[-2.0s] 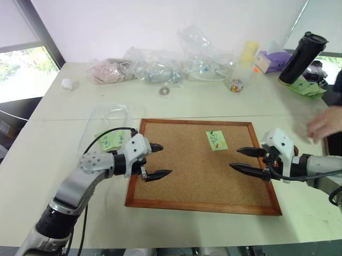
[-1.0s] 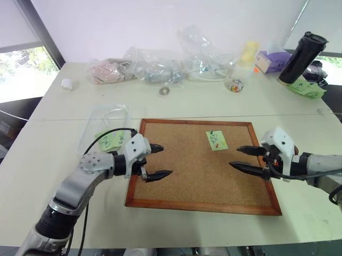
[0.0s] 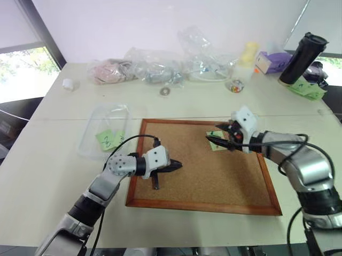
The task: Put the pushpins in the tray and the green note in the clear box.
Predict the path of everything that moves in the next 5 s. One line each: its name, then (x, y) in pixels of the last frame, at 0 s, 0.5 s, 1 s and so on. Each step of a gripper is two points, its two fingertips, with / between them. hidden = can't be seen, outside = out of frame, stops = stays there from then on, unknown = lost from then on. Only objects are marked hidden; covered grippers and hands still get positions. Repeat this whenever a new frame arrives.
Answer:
green pushpin: (212, 133) (211, 132) (210, 133) (219, 123) (267, 123) (286, 150) (279, 151) hidden (282, 146) (282, 146) hidden
right gripper: (214, 125)/(206, 137) (216, 127)/(206, 135) (210, 132)/(208, 133) (219, 121)/(218, 123) (267, 121)/(266, 123) (285, 148)/(284, 149) (281, 149)/(278, 152) (278, 137)/(259, 144) (235, 133)/(217, 143) (234, 133)/(217, 142) (237, 132)/(220, 141)

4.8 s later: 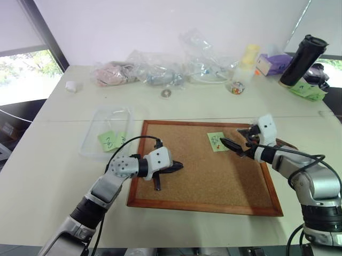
yellow pushpin: hidden (224, 144) (224, 144) (252, 135) (278, 140) (281, 154) hidden (280, 156) (280, 156) (280, 156) hidden
right gripper: (237, 130)/(220, 139) (238, 135)/(221, 144) (228, 140)/(221, 144) (251, 133)/(250, 135) (277, 138)/(276, 139) (290, 150)/(274, 150) (266, 132)/(246, 139) (228, 138)/(212, 147) (220, 143)/(210, 150) (219, 146)/(216, 148) (218, 142)/(216, 145)

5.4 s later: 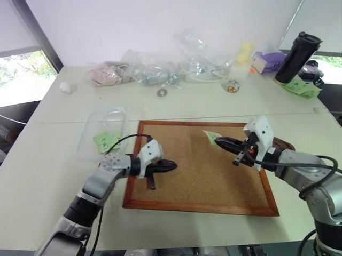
green paper note: (215, 138) (208, 142) (201, 142) (199, 142) (194, 147) (192, 145) (189, 143) (186, 142) (178, 129) (143, 112) (110, 123)
red pushpin: (217, 140) (212, 142) (207, 142) (205, 141) (208, 132) (231, 136) (254, 141) (276, 145) hidden hidden hidden
left gripper: (176, 164)/(177, 166) (182, 136)/(185, 152) (196, 130)/(197, 153) (201, 134)/(200, 149) (194, 144)/(193, 147) (191, 143)/(190, 146) (188, 141)/(187, 144) (186, 140)/(185, 143) (181, 127)/(182, 130) (147, 111)/(149, 114) (106, 112)/(119, 120)
right gripper: (216, 138)/(214, 141) (211, 140)/(209, 144) (206, 141)/(204, 144) (204, 140)/(202, 143) (207, 131)/(205, 134) (231, 135)/(228, 139) (254, 139)/(250, 144) (276, 140)/(263, 151) (235, 134)/(225, 150) (205, 131)/(197, 151) (200, 132)/(193, 152)

